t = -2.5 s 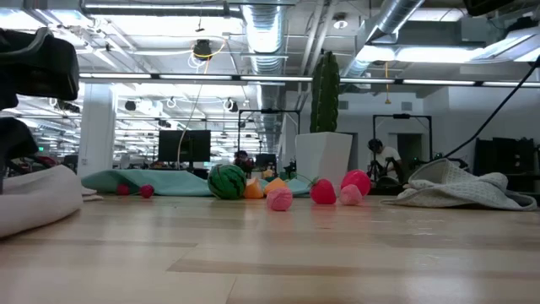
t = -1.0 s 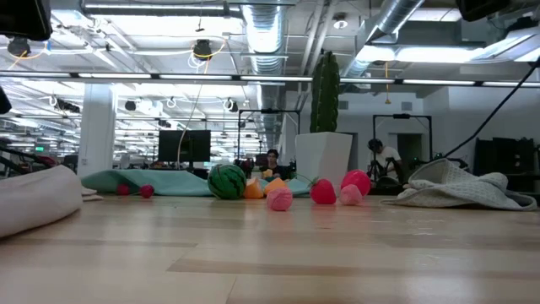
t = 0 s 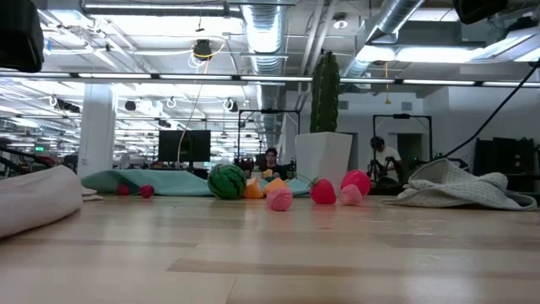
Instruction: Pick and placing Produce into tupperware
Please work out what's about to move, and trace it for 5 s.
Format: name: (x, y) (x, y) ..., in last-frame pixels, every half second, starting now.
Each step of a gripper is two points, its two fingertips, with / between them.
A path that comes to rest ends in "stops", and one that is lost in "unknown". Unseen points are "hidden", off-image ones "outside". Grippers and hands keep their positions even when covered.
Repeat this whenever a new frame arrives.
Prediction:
robot's left gripper: outside outside outside (5, 155)/outside (157, 68)/(154, 59) (228, 6)/outside outside outside stops

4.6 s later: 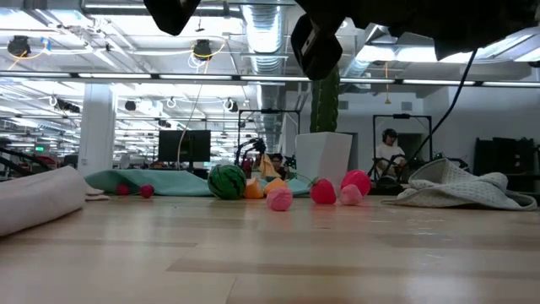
robot's left gripper: outside outside outside outside (185, 16)/outside (188, 17)/outside (188, 17)/outside (188, 17)/outside (197, 13)/outside outside outside
robot's right gripper: outside outside outside outside outside outside outside outside outside (480, 5)/(470, 18) outside

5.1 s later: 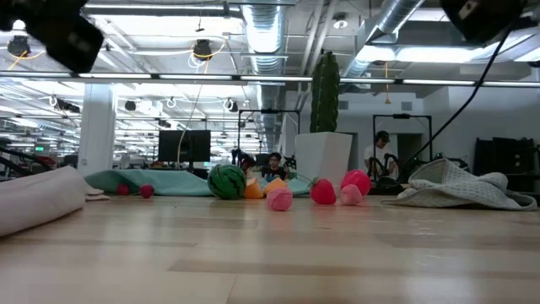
robot's left gripper: outside (49, 59)/(5, 21) (16, 81)/outside (1, 105)/(3, 79) outside outside outside outside outside outside outside
robot's right gripper: outside (382, 7)/(379, 16) (383, 8)/(379, 17) (373, 43)/(371, 49) (382, 64)/(380, 68) (386, 69)/(384, 72) (386, 68)/(384, 72) (388, 68)/(385, 72) stops

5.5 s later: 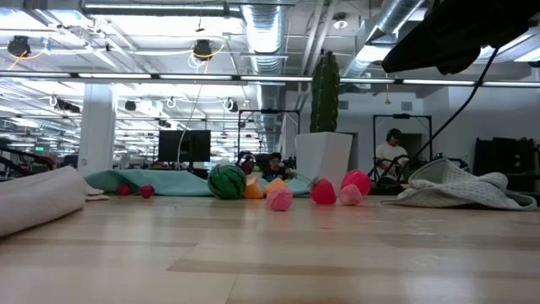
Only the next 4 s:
red toy cherry: hidden hidden hidden hidden hidden (51, 118) (172, 71) (207, 33) (245, 35)
robot's left gripper: outside outside outside outside outside (65, 136)/(64, 133) (178, 87)/(180, 81) (214, 56)/(217, 49) (251, 54)/(256, 46)
robot's right gripper: (389, 64)/(387, 68) (389, 63)/(386, 67) (389, 61)/(386, 66) (389, 61)/(386, 66) (386, 57)/(383, 62) (336, 17)/(334, 26) outside outside/(303, 11) (291, 7)/(285, 39)

